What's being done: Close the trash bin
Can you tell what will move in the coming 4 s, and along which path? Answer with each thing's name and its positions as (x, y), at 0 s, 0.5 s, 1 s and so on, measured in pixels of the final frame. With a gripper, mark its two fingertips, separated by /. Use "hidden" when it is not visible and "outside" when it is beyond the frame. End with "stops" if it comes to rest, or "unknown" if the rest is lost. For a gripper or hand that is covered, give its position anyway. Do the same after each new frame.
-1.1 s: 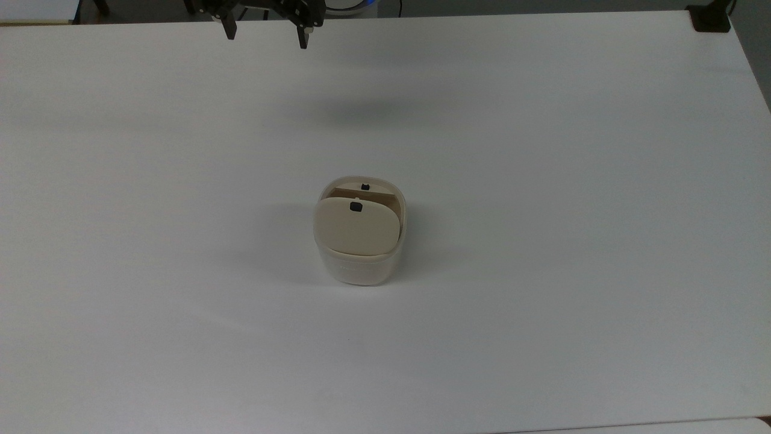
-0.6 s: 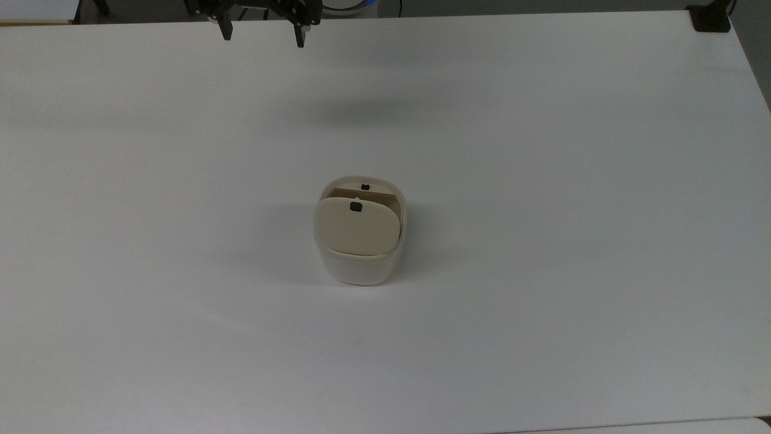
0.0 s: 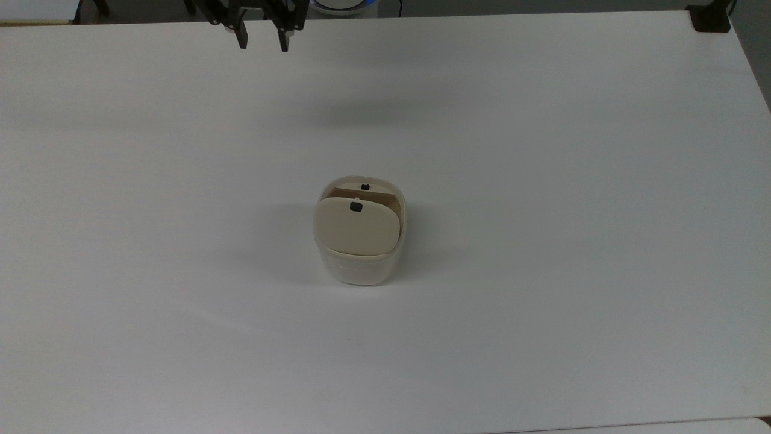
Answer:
black robot gripper: (243, 47)/(286, 51) (274, 92)/(284, 92) (309, 185)/(315, 185) (334, 218)/(340, 218) (348, 210)/(355, 210) (356, 195)/(362, 195) (365, 200)/(371, 200) (358, 190)/(367, 190) (331, 147)/(351, 148)

